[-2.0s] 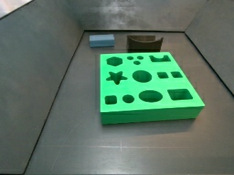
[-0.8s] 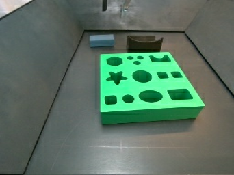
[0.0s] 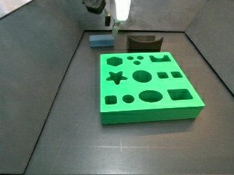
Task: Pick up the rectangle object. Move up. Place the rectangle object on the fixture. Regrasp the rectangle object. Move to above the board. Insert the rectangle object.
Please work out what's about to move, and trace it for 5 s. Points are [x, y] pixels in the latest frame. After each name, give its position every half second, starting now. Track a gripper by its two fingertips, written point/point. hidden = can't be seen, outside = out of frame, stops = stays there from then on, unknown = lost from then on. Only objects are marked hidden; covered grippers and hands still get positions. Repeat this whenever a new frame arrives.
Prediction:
blue rectangular block: [102, 41] [102, 41] [102, 41] [101, 41] [102, 41] [103, 38] [102, 29] [102, 18] [100, 7] [99, 0] hidden
gripper: [115, 36]/[108, 28] [113, 39]/[109, 30] [110, 47]/[107, 38] [109, 46]/[107, 42] [109, 46]/[108, 43] [110, 43]/[109, 39] [110, 34]/[109, 30] [110, 23]/[109, 19] [109, 10]/[108, 7] outside outside

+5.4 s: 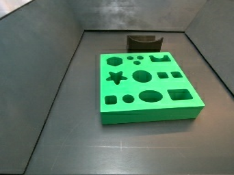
blue rectangular block: hidden hidden [148, 1] [146, 1] [147, 10] [145, 27] [145, 37] stops
gripper: outside outside [153, 2]/[142, 3] [152, 2]/[141, 2] [150, 19]/[140, 19] [148, 38]/[139, 38] [148, 44]/[139, 44] [156, 40]/[135, 40] [159, 24]/[137, 24] [163, 12]/[139, 11] [168, 1]/outside

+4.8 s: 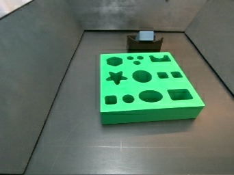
blue rectangular block: [145, 38] [145, 38] [145, 38] [145, 38] [145, 38] [145, 38] [145, 38] [145, 38] [145, 38] [145, 38] [145, 34]
gripper: [167, 1]/outside [167, 2]/outside [166, 2]/outside outside outside outside [161, 1]/outside [157, 19]/[134, 19] [155, 32]/[133, 33] [154, 36]/[133, 36] [149, 34]/[140, 34]

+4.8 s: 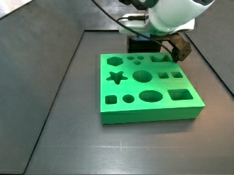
blue rectangular block: [144, 38] [146, 26] [147, 14] hidden hidden hidden hidden [112, 1] [113, 3] [124, 7] [141, 14]
gripper: [150, 36]/[138, 36] [150, 27]/[140, 27] [153, 11]/[142, 11] outside outside outside outside outside outside outside outside

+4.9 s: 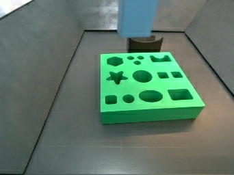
blue rectangular block: [137, 12] [154, 23] [164, 24] [167, 31] [171, 38] [174, 45] [178, 50] [190, 41] [196, 36] [194, 50] [193, 65]
gripper: outside [164, 4]/[141, 5] [174, 5]/[152, 7] [179, 7]/[158, 8] [183, 19]/[163, 21] [182, 33]/[163, 34] [184, 40]/[166, 41] [198, 27]/[179, 28] [203, 20]/[183, 22] [199, 34]/[180, 36] [196, 63]/[179, 65]

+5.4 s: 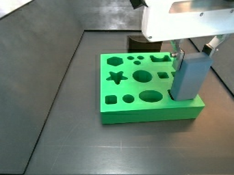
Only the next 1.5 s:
blue rectangular block: [191, 76] [193, 75] [190, 74] [185, 79]
gripper: [198, 65]/[181, 68] [200, 63]/[184, 65] [197, 63]/[180, 65] [192, 68]/[175, 69]

